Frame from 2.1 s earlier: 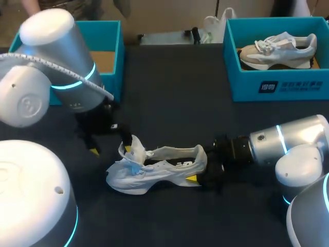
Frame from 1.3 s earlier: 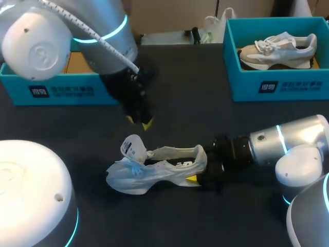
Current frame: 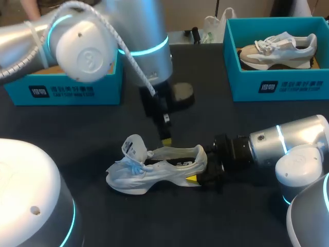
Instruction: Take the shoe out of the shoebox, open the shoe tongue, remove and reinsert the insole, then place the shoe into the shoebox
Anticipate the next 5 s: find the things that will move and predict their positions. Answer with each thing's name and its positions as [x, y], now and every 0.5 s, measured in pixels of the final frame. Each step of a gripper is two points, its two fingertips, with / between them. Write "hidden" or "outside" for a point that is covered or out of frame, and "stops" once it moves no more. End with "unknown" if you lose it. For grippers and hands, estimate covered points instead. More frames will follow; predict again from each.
robot's left gripper: [166, 141]/[166, 142] [171, 146]/[171, 146] [182, 153]/[182, 154] [181, 164]/[181, 165] [171, 171]/[171, 171] [165, 174]/[165, 177] [160, 169]/[161, 180] [160, 171]/[161, 174] [164, 162]/[164, 163] [163, 159]/[163, 160] [160, 168]/[160, 169]

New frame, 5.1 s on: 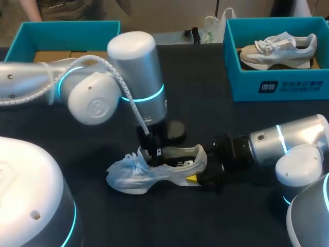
robot's left gripper: [160, 170]/[160, 170] [163, 174]/[163, 178] [162, 172]/[162, 180] [162, 166]/[162, 173] [162, 167]/[163, 177] [161, 168]/[162, 173] [164, 165]/[164, 167] [167, 159]/[167, 160] [166, 151]/[166, 152] [164, 148]/[164, 148] [164, 151]/[164, 152]

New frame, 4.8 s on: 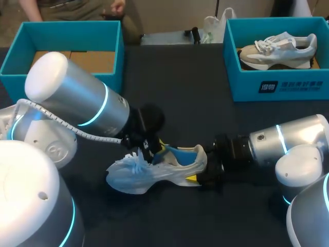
blue and black insole: [158, 163] [158, 163] [158, 163] [158, 163] [159, 162] [161, 158] [166, 153] [173, 153] [174, 154] stops
robot's left gripper: [163, 149]/[163, 150] [163, 151]/[164, 156] [163, 148]/[164, 156] [164, 148]/[165, 156] [166, 149]/[166, 150] [160, 150]/[161, 151] [168, 150]/[168, 151] [177, 152]/[180, 160] [174, 147]/[178, 157] [179, 145]/[183, 155] [182, 147]/[186, 156]

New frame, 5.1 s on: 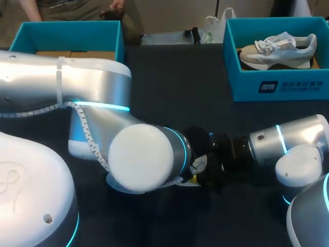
blue and black insole: [176, 155] [176, 156] [176, 156] [176, 156] [176, 155] [176, 154] [176, 153] [187, 138] [195, 120] [195, 89] [194, 59]
robot's left gripper: [183, 147]/[187, 155] [185, 152]/[186, 153] [183, 147]/[188, 156] [181, 148]/[187, 157] [183, 148]/[188, 157] [183, 148]/[188, 156] [185, 150]/[185, 151] [198, 140]/[199, 142] [207, 110]/[208, 111] [213, 86]/[213, 87] [203, 51]/[203, 51]

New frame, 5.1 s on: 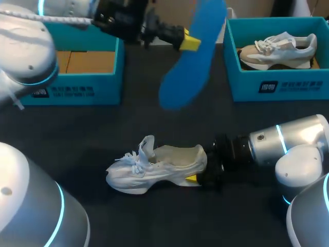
blue and black insole: [194, 52] [179, 49] [169, 37] [165, 30] [156, 32] [145, 34] stops
robot's left gripper: [198, 44]/[198, 45] [179, 42]/[179, 43] [174, 18]/[174, 19] [163, 17]/[163, 17] [153, 10]/[153, 11] [136, 14]/[136, 14] stops
robot's right gripper: [187, 179]/[186, 160] [187, 179]/[186, 160] [187, 179]/[186, 160] [187, 179]/[186, 160] [187, 179]/[186, 160] [187, 179]/[186, 160] [187, 179]/[186, 160] [187, 181]/[186, 159] [195, 179]/[196, 155] [206, 173]/[203, 149] [203, 162]/[201, 139]

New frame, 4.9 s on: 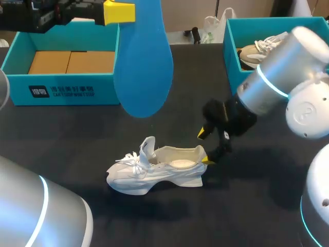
white sneaker: [157, 170] [157, 170] [157, 170] [157, 170] [157, 170] [157, 170] [157, 169] [157, 164] [153, 157] [160, 155] [169, 155]
robot's right gripper: [204, 164]/[201, 141] [203, 163]/[200, 139] [198, 166]/[194, 142] [189, 155]/[183, 132] [182, 158]/[176, 136] [180, 161]/[175, 140] [176, 157]/[175, 152] [179, 156]/[179, 155] [177, 156]/[177, 155] [178, 158]/[179, 158] [187, 162]/[188, 162]

